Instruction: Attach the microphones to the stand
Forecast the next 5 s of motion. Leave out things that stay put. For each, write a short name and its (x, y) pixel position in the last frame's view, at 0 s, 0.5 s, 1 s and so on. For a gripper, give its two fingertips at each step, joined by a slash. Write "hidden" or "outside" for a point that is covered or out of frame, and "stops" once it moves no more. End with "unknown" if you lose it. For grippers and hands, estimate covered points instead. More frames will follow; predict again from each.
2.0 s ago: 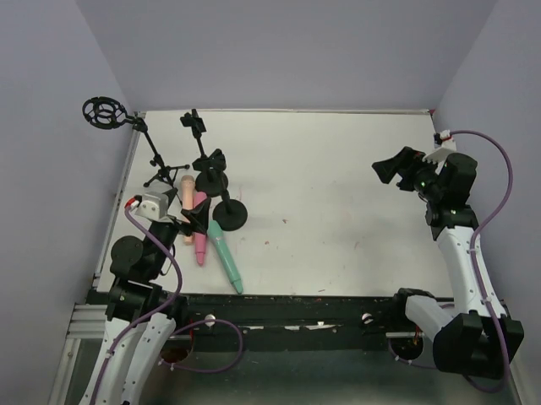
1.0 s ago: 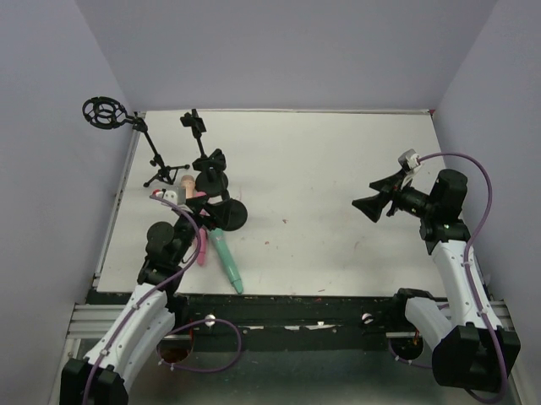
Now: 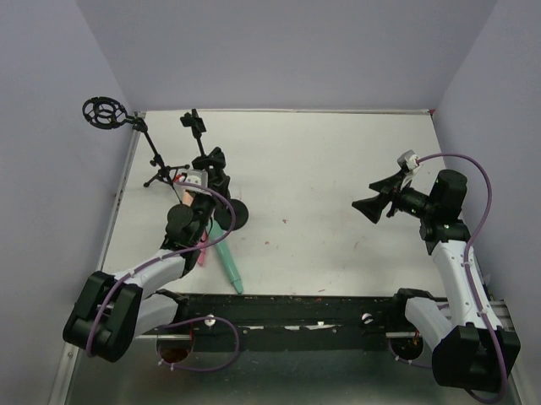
green microphone: (225, 256) (230, 255) (234, 253) (239, 252) (245, 250) (249, 249) (252, 248) (252, 248) (251, 248) (241, 203) (270, 173)
black round-base microphone stand: (224, 193) (276, 187) (303, 196) (319, 202) stops
robot's left gripper: (225, 175)/(228, 175) (272, 172)/(272, 172) (337, 183)/(337, 183) (325, 187)/(334, 198) (289, 192)/(309, 210) (233, 231)/(256, 225) (238, 230)/(256, 225) (243, 237)/(257, 234) (245, 226)/(256, 224) (241, 184)/(251, 194) (275, 162)/(283, 176)
robot's right gripper: (354, 202)/(370, 185) (354, 201)/(371, 185) (356, 199)/(374, 183) (356, 198)/(375, 183) (356, 198)/(375, 183) (356, 198)/(375, 183) (356, 197)/(375, 183) (356, 198)/(375, 183) (357, 198)/(376, 184) (364, 192)/(375, 164) (344, 203)/(344, 171)

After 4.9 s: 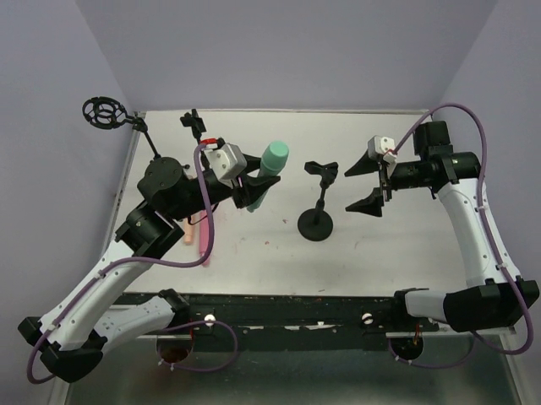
green microphone: (267, 175) (281, 165) (286, 158) (293, 152) (298, 148) (303, 140) (305, 149) (305, 156) (308, 157) stops
robot's left gripper: (273, 163)/(280, 176) (286, 152)/(293, 165) (291, 145)/(298, 158) (298, 138)/(305, 150) (302, 132)/(309, 143) (309, 128)/(315, 138) (314, 139)/(320, 148) (310, 143)/(316, 152) (314, 144)/(321, 153) stops
robot's right gripper: (346, 207)/(345, 174) (332, 186)/(333, 156) (324, 185)/(326, 159) (323, 180)/(325, 162) (324, 178)/(324, 166) (324, 180)/(324, 168) (323, 182)/(323, 170) (322, 183)/(323, 171) (323, 185)/(323, 170) (323, 185)/(324, 171) (325, 189)/(326, 175)

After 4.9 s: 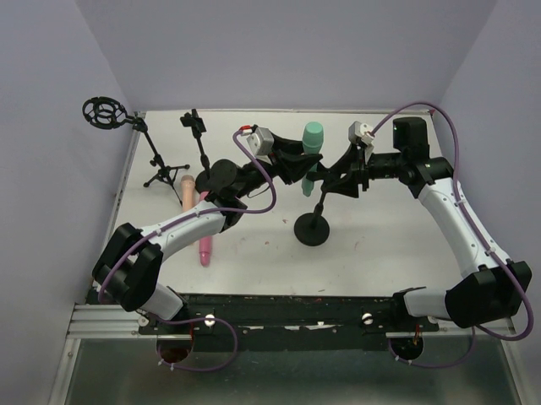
green microphone: (311, 158) (312, 158) (312, 158) (314, 162) (316, 165) (317, 166) (313, 169) (313, 169) (313, 169) (312, 165) (359, 123)
black round-base microphone stand: (316, 208) (316, 208) (316, 208) (318, 211) (320, 214) (320, 215) (320, 215) (320, 215) (320, 215) (320, 214) (358, 177)
robot's left gripper: (316, 144)/(322, 153) (317, 144)/(323, 154) (317, 144)/(323, 154) (318, 146)/(324, 156) (322, 152)/(328, 162) (324, 154)/(330, 164) (305, 149)/(321, 174) (237, 172)/(261, 191) (219, 202)/(244, 220) (215, 200)/(241, 218) (214, 200)/(239, 219)
robot's right gripper: (325, 189)/(326, 172) (326, 189)/(326, 176) (328, 196)/(329, 174) (331, 190)/(331, 181) (330, 190)/(330, 180) (328, 197)/(330, 173) (338, 206)/(341, 181) (335, 228)/(334, 201) (322, 217)/(321, 200) (317, 211)/(316, 203) (339, 175)/(340, 174)

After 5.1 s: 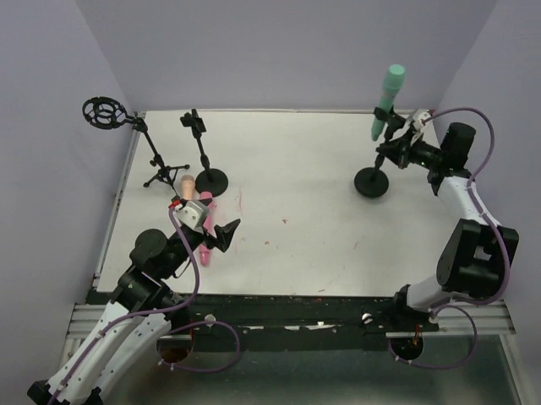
green microphone: (387, 101) (415, 89) (431, 83) stops
black round-base microphone stand: (380, 156) (398, 142) (408, 135) stops
black round-base microphone stand: (205, 157) (205, 157) (205, 157) (205, 157) (205, 157) (205, 157) (205, 157) (205, 157) (207, 156) (224, 142) (287, 168)
robot's left gripper: (213, 200)/(239, 218) (214, 200)/(240, 219) (213, 200)/(239, 219) (212, 200)/(238, 218) (195, 165)/(224, 173) (186, 158)/(209, 148) (194, 157)/(219, 162) (196, 143)/(216, 147) (205, 134)/(208, 134) (222, 120)/(224, 120) (296, 143)/(296, 145)
robot's right gripper: (377, 147)/(378, 146) (410, 123)/(411, 123) (401, 130)/(418, 124) (408, 146)/(433, 140) (379, 192)/(394, 182) (375, 200)/(387, 191) stops

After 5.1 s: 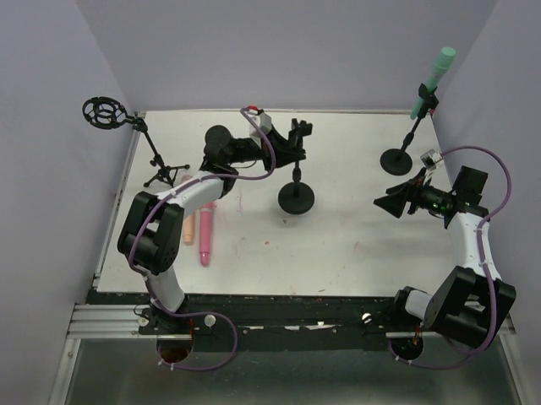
black round-base microphone stand: (297, 172) (317, 203) (314, 207) (314, 207) (314, 206) (313, 203) (310, 204) (312, 214) stops
robot's left gripper: (304, 151)/(304, 153) (328, 186)/(328, 188) (316, 186)/(318, 202) (295, 189)/(310, 204) (307, 185)/(322, 195) (320, 190)/(320, 190) (326, 194)/(326, 194) (328, 202)/(329, 209) (290, 199)/(302, 223) (215, 187)/(240, 184) (203, 211)/(226, 210)

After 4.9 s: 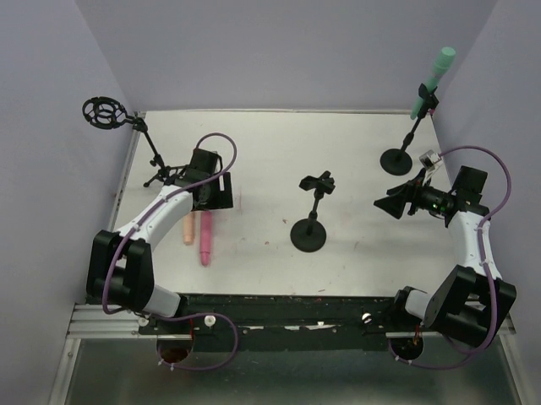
pink microphone: (206, 228) (211, 229) (215, 232) (233, 240) (237, 242) (238, 241) (240, 238) (247, 217) (245, 207) (250, 197) (268, 182)
robot's left gripper: (204, 207)/(228, 205) (204, 211)/(221, 211) (211, 215)/(220, 216) (231, 230)/(245, 234) (234, 236)/(248, 241) (240, 232)/(252, 235) (240, 233)/(250, 236) (254, 204)/(262, 211) (250, 198)/(257, 210) (254, 193)/(260, 205) (277, 172)/(281, 186)
robot's right gripper: (375, 201)/(387, 191) (375, 201)/(388, 191) (375, 201)/(388, 191) (375, 201)/(388, 191) (375, 201)/(388, 191) (376, 201)/(388, 191) (375, 203)/(388, 191) (367, 207)/(372, 179) (331, 198)/(325, 165) (322, 203)/(315, 174) (324, 204)/(316, 175)

